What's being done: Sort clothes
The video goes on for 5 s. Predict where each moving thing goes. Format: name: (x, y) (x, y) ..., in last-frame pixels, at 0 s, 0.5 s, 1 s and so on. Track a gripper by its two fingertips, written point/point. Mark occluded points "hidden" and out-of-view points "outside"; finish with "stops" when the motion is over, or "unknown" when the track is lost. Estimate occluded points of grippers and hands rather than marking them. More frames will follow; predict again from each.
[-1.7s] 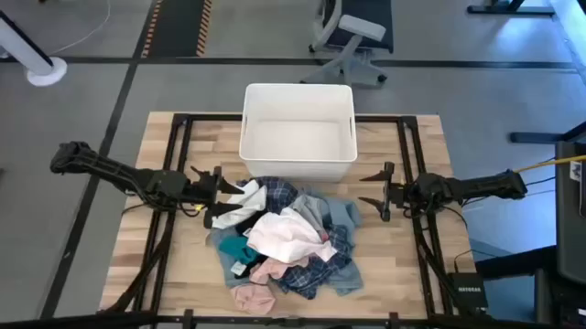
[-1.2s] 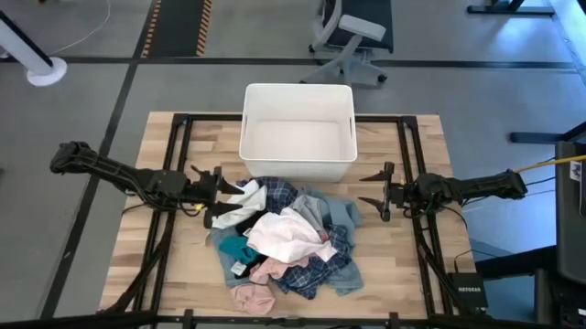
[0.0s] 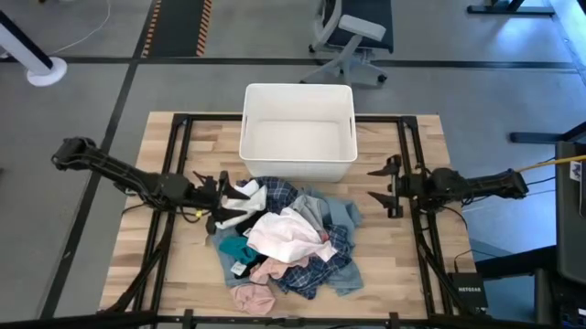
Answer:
pale pink garment: (287, 237) (287, 237) (287, 237) (287, 237) (287, 237) (287, 237) (292, 211) (301, 144) (301, 116) (295, 123) (288, 130)
robot's right gripper: (367, 194)/(367, 174) (344, 188)/(345, 167) (321, 203)/(319, 181) (307, 222)/(303, 203) (305, 232)/(300, 215) (301, 223)/(301, 222) (294, 199)/(294, 199) (306, 108)/(306, 108) (298, 90)/(298, 90) (281, 98)/(281, 96) (284, 103)/(285, 95)

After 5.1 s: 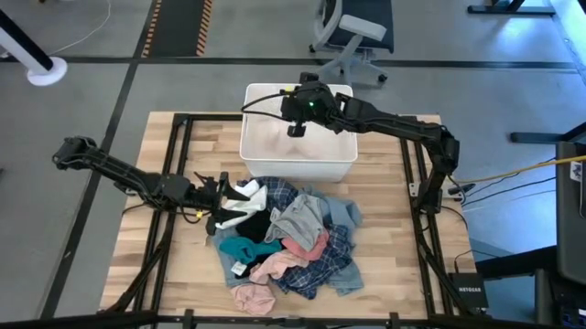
small peach pink garment: (277, 266) (277, 266) (277, 266) (277, 266) (277, 266) (277, 266) (277, 266) (277, 266) (277, 239) (270, 155) (278, 150)
robot's right gripper: (285, 103)/(287, 92) (304, 155)/(300, 141) (310, 219)/(303, 208) (280, 249)/(274, 238) (268, 251)/(263, 240) (288, 243)/(282, 232) (293, 265)/(287, 255) (287, 260)/(287, 260) (278, 218)/(278, 218) (285, 130)/(285, 129) (297, 104)/(297, 103)

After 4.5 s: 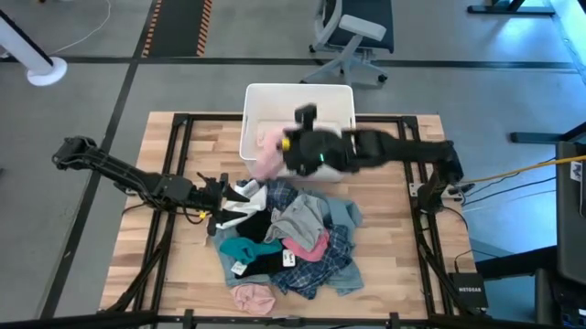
small peach pink garment: (270, 155) (278, 150) (286, 145) (294, 142) (299, 150) stops
robot's right gripper: (285, 130)/(285, 129) (297, 104)/(297, 103) (296, 110)/(297, 104) (297, 113)/(298, 97) (304, 129)/(303, 114) (293, 157)/(288, 141) (281, 232)/(272, 218) (268, 303)/(258, 292) (271, 303)/(260, 295) (276, 300)/(263, 295) (271, 292)/(269, 292)

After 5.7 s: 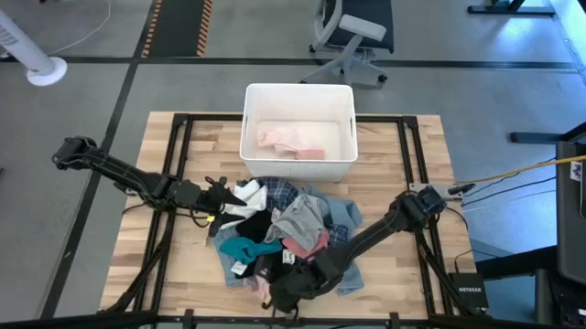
crumpled blush pink garment: (261, 289) (270, 225) (282, 138) (298, 96) (297, 119) (298, 129) (305, 144) stops
robot's left gripper: (246, 206)/(245, 218) (245, 206)/(244, 218) (246, 206)/(244, 218) (245, 198)/(242, 212) (235, 192)/(232, 206) stops
robot's right gripper: (266, 276)/(266, 276) (270, 209)/(270, 209) (285, 125)/(285, 125) (305, 86)/(305, 85) (306, 94)/(306, 94) (302, 105)/(303, 100) (303, 111)/(305, 95) (301, 157)/(298, 143) (309, 190)/(305, 176) (311, 212)/(305, 200) (306, 232)/(299, 218)

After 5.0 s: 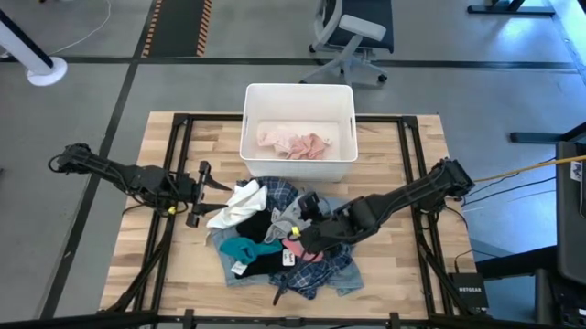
gray garment: (299, 221) (299, 221) (298, 221) (297, 221) (296, 202) (294, 178) (293, 154) (308, 114) (296, 141) (295, 145) (296, 146)
robot's right gripper: (306, 232)/(299, 218) (315, 227)/(307, 210) (311, 225)/(306, 209) (307, 219)/(304, 205) (300, 216)/(300, 216) (296, 196)/(296, 195) (301, 134)/(301, 133) (308, 107)/(308, 106) (302, 124)/(303, 115) (276, 153)/(273, 137) (283, 229)/(276, 215)

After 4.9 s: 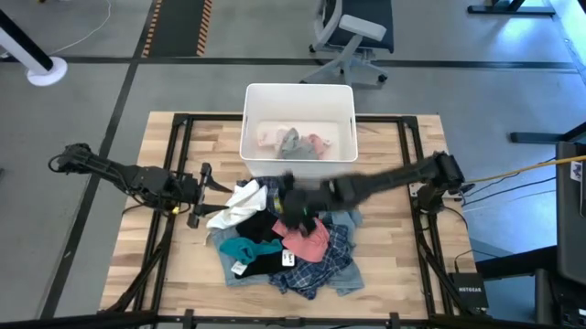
white garment: (240, 205) (240, 205) (240, 205) (240, 205) (240, 205) (262, 193) (256, 127) (265, 113) (281, 127) (287, 138) (287, 142)
robot's left gripper: (233, 193)/(230, 207) (239, 197)/(237, 210) (241, 201)/(242, 214) (251, 202)/(252, 214) (255, 205)/(255, 206) (268, 182)/(268, 182) (257, 98)/(257, 99) (269, 81)/(269, 81) (289, 104)/(290, 105) (276, 109)/(282, 119) (272, 176)/(272, 188)
robot's right gripper: (280, 215)/(274, 202) (289, 273)/(284, 260) (303, 274)/(302, 260) (308, 269)/(307, 255) stops

